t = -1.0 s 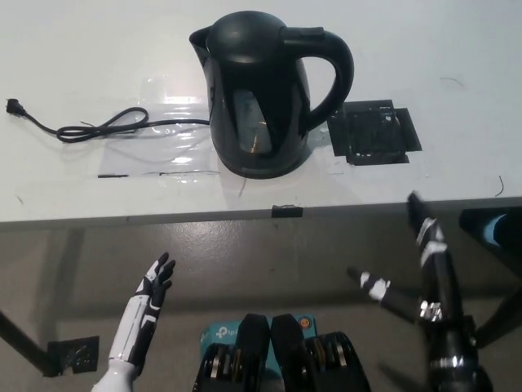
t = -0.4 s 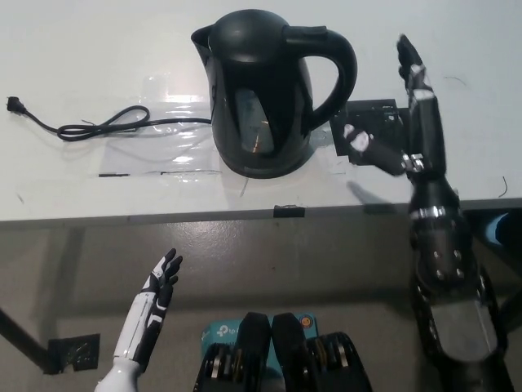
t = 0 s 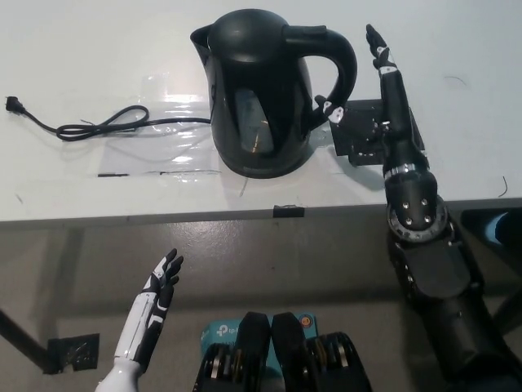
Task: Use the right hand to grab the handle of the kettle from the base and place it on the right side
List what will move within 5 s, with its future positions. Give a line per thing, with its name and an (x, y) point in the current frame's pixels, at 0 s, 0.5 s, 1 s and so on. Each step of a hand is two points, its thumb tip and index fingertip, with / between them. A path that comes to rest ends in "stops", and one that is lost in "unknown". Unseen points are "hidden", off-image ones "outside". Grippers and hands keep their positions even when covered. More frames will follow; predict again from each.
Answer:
black electric kettle: (266, 92) (266, 92) (266, 92) (267, 91) (266, 80) (268, 73) (292, 0) (371, 4) (409, 59) (388, 72) (378, 72)
left robot hand: (177, 278)/(175, 250) (178, 278)/(176, 251) (180, 279)/(179, 251) (180, 279)/(178, 251) (179, 279)/(178, 251) (179, 279)/(178, 251) (177, 287)/(179, 250) (175, 287)/(178, 249) (175, 287)/(177, 248) (173, 286)/(175, 247) (168, 284)/(170, 247)
right robot hand: (317, 98)/(369, 26) (323, 85)/(374, 18) (315, 71)/(369, 0) (323, 57)/(359, 0) (320, 40)/(327, 1) (322, 34)/(329, 0) outside outside (477, 39)/(492, 6) (451, 54)/(467, 20) (436, 56)/(484, 7)

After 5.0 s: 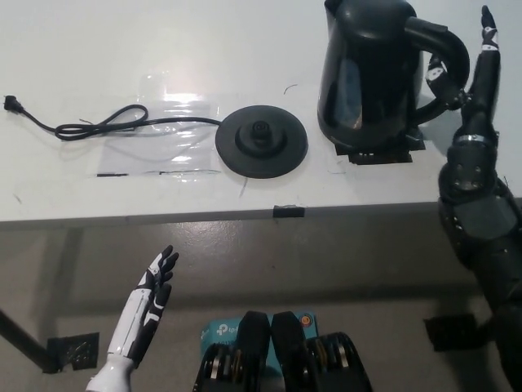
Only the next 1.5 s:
right robot hand: (436, 56)/(484, 7) (444, 101)/(504, 27) (451, 130)/(519, 58) (385, 248)/(440, 170)

